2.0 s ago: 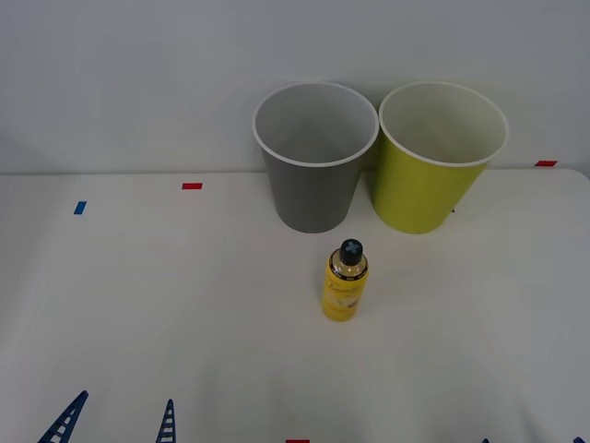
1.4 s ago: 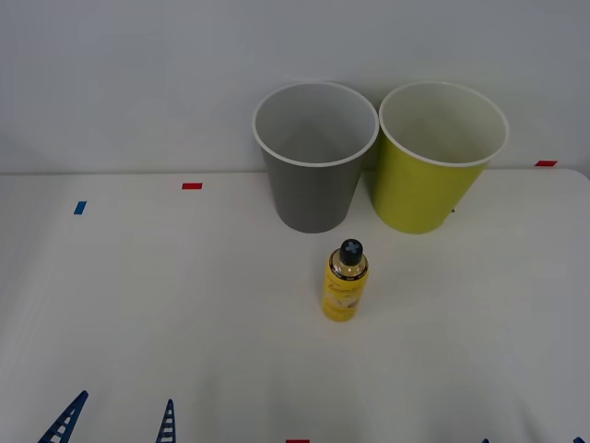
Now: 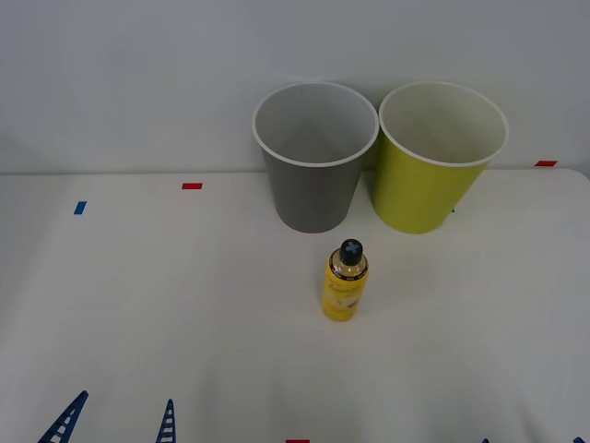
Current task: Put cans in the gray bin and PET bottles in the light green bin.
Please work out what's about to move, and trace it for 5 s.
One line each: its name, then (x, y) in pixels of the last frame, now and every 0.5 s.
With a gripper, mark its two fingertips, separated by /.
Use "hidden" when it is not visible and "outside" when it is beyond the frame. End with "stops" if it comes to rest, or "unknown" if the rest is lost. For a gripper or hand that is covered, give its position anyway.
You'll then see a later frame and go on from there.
robot's right gripper: outside/(574, 441) outside/(574, 441) outside/(556, 440) (437, 429)/(513, 412) (400, 381)/(469, 359) (372, 351)/(436, 329) (345, 321)/(405, 297) (326, 294)/(383, 270) (316, 277)/(371, 253) (314, 269)/(366, 246) (334, 260)/(346, 255)

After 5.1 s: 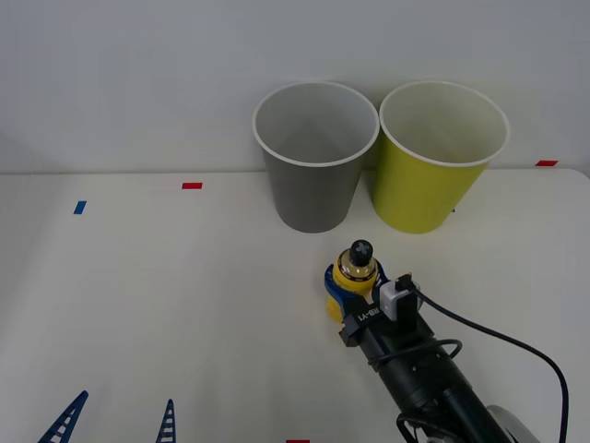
yellow PET bottle with black cap: (352, 283) (358, 281) (382, 268) (427, 240) (459, 195) (482, 117) (496, 56) (486, 40) (478, 40) (483, 39) (472, 55)
robot's right gripper: (336, 260)/(346, 256) (337, 260)/(347, 255) (359, 249)/(370, 244) (409, 207)/(422, 204) (447, 157)/(461, 156) (492, 53)/(507, 54) (487, 17)/(502, 17) (479, 2)/(492, 2) (467, 11)/(479, 10) (475, 8)/(488, 8) (469, 5)/(494, 4)

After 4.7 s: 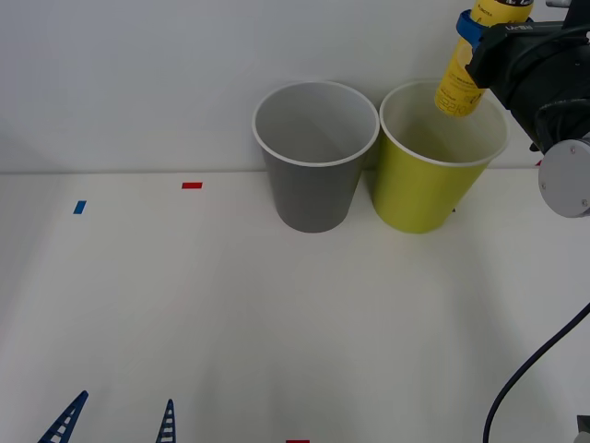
yellow PET bottle with black cap: (484, 38) (462, 72) (440, 141) (440, 164) (442, 169) (431, 179) (421, 185) (434, 179) stops
robot's right gripper: (475, 7)/(488, 7) (448, 6)/(501, 4) (440, 25)/(515, 20) (459, 101)/(533, 95) (480, 171)/(554, 166) (492, 207)/(564, 210) (489, 219)/(565, 214) (500, 284)/(578, 281) (511, 345)/outside (513, 405)/outside (520, 440)/outside

